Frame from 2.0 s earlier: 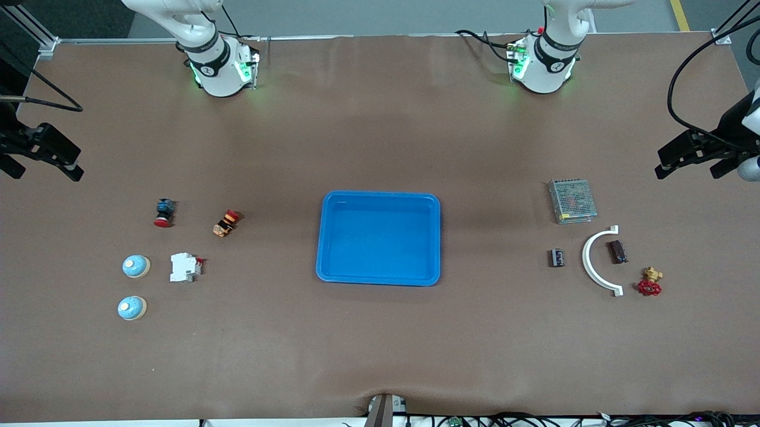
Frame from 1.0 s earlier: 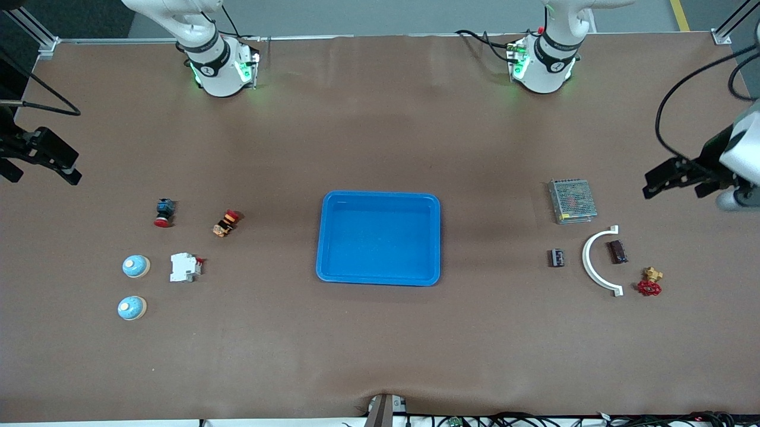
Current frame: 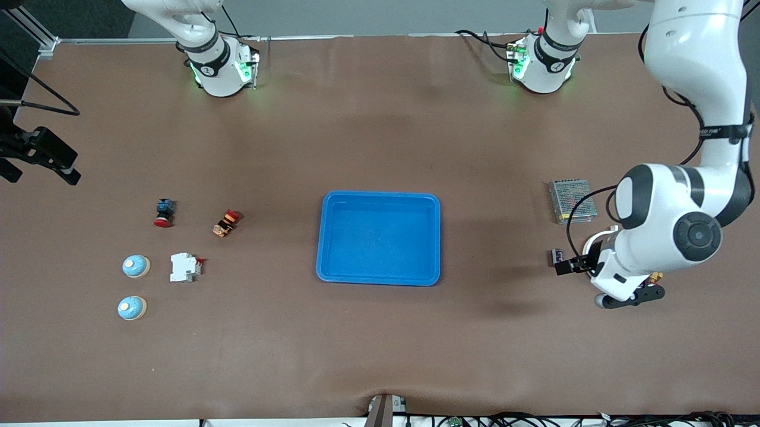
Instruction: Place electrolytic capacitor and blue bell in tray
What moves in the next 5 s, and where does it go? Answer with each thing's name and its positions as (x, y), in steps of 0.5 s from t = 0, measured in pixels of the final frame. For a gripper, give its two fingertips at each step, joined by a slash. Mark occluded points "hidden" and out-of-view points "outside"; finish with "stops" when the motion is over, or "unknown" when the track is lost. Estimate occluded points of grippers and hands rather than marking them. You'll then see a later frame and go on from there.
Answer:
short black electrolytic capacitor: (556, 257) (556, 257) (556, 257) (556, 257) (555, 257) (556, 257) (541, 255) (490, 247) (433, 238) (403, 236) (399, 237)
robot's left gripper: (560, 270)/(595, 262) (551, 270)/(583, 263) (544, 263)/(575, 257) (543, 260)/(573, 254) (548, 258)/(566, 254) (553, 258)/(563, 255) (555, 260)/(566, 257) (494, 248)/(504, 242) (434, 234)/(442, 226) (406, 234)/(413, 226) (405, 235)/(412, 227)
robot's right gripper: (22, 179)/(76, 181) (25, 178)/(78, 182) (99, 212)/(139, 219) (140, 244)/(174, 251) (131, 271)/(164, 271) (128, 272)/(160, 269) (117, 271)/(149, 267) (121, 270)/(152, 266) (124, 270)/(152, 267) (124, 270)/(146, 267) (114, 269)/(137, 265)

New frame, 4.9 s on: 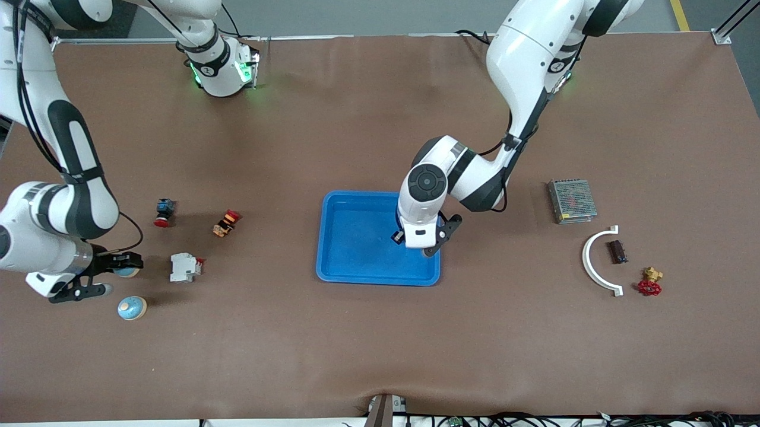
blue bell: (125, 266) (159, 257) (240, 243) (298, 230) (336, 224) (348, 220) stops
robot's left gripper: (405, 235)/(412, 227) (405, 234)/(412, 226) (400, 237)/(415, 220) (416, 237)/(440, 215) (495, 249)/(527, 232) (578, 251)/(615, 241) (623, 259)/(661, 254) (618, 265)/(652, 260) (611, 264)/(643, 258) (604, 262)/(634, 256) (610, 262)/(622, 260)
robot's right gripper: (117, 269)/(139, 265) (150, 260)/(174, 261) (227, 243)/(249, 252) (289, 226)/(310, 237) (332, 218)/(351, 231) (338, 217)/(355, 229) (342, 212)/(359, 224) (342, 213)/(359, 224) (334, 212)/(358, 228) (323, 212)/(349, 229) (255, 243)/(285, 256)

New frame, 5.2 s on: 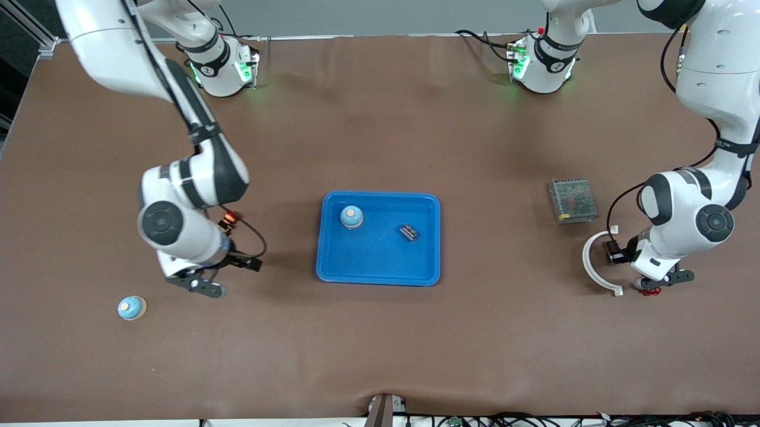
blue bell: (132, 307) (132, 307) (132, 307) (132, 307) (132, 307) (132, 307) (132, 307) (131, 307) (129, 308) (154, 301) (185, 291)
long dark brown electrolytic capacitor: (613, 251) (627, 254) (622, 258) (569, 261) (499, 254) (470, 255) (442, 257) (422, 258) stops
robot's left gripper: (611, 262)/(622, 260) (623, 265)/(634, 263) (623, 273)/(634, 268) (570, 278)/(578, 268) (499, 266)/(506, 256) (447, 257)/(454, 247) (428, 264)/(435, 255) (424, 270)/(430, 261) (419, 270)/(425, 261) (414, 275)/(429, 257) (419, 279)/(440, 255)
robot's right gripper: (220, 256)/(252, 266) (142, 277)/(177, 278) (117, 294)/(152, 293) (113, 312)/(147, 308) (117, 314)/(149, 308) (115, 314)/(148, 308) (114, 316)/(147, 308) (113, 316)/(146, 308) (120, 316)/(143, 310) (127, 308)/(150, 304) (158, 298)/(182, 299)

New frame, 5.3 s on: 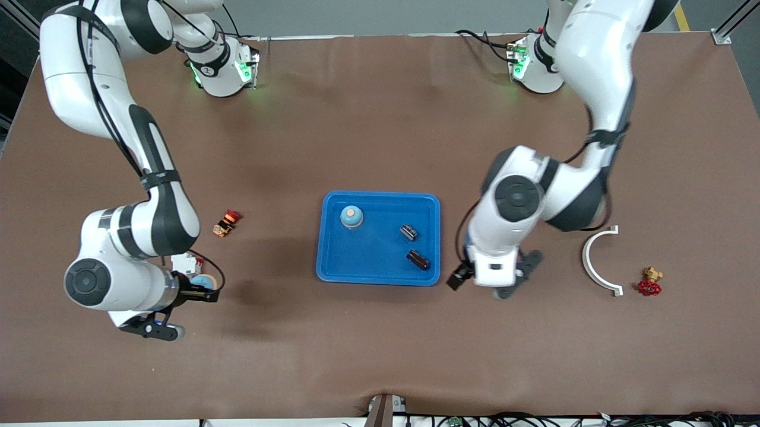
blue bell: (203, 286) (268, 271) (331, 256) (339, 253) (346, 251) stops
robot's left gripper: (456, 283)/(480, 258) (563, 286)/(594, 265) (671, 267)/(710, 260) (710, 222)/(759, 220) (678, 185)/(730, 183) (665, 199)/(712, 196) (659, 185)/(706, 182) (667, 179)/(716, 176) (658, 182)/(706, 179) stops
robot's right gripper: (190, 290)/(213, 294) (259, 269)/(280, 280) (318, 254)/(336, 267) (334, 250)/(352, 264) (336, 247)/(353, 260) (338, 247)/(355, 260) (332, 246)/(356, 264) (331, 243)/(356, 262) (293, 257)/(321, 273) (200, 288)/(234, 293) (139, 284)/(176, 283)

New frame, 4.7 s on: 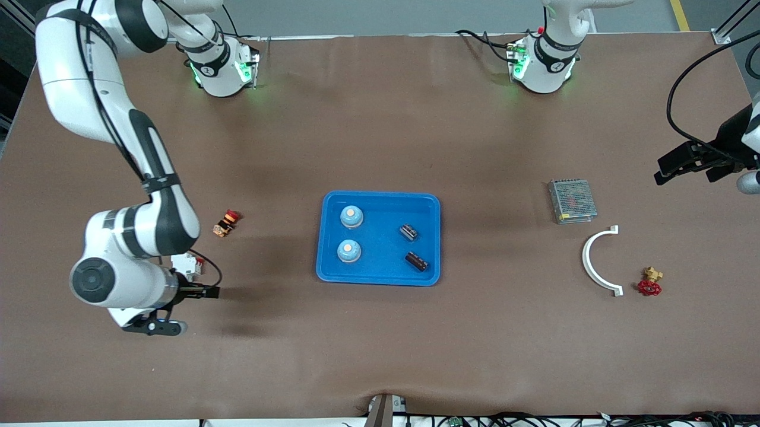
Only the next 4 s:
robot's right gripper: (181, 289)/(215, 292) (120, 274)/(160, 273) (75, 234)/(121, 235) (38, 204)/(91, 206) (34, 185)/(88, 188) (25, 173)/(80, 177) (14, 170)/(71, 174) (26, 169)/(78, 174) (27, 170)/(79, 175)

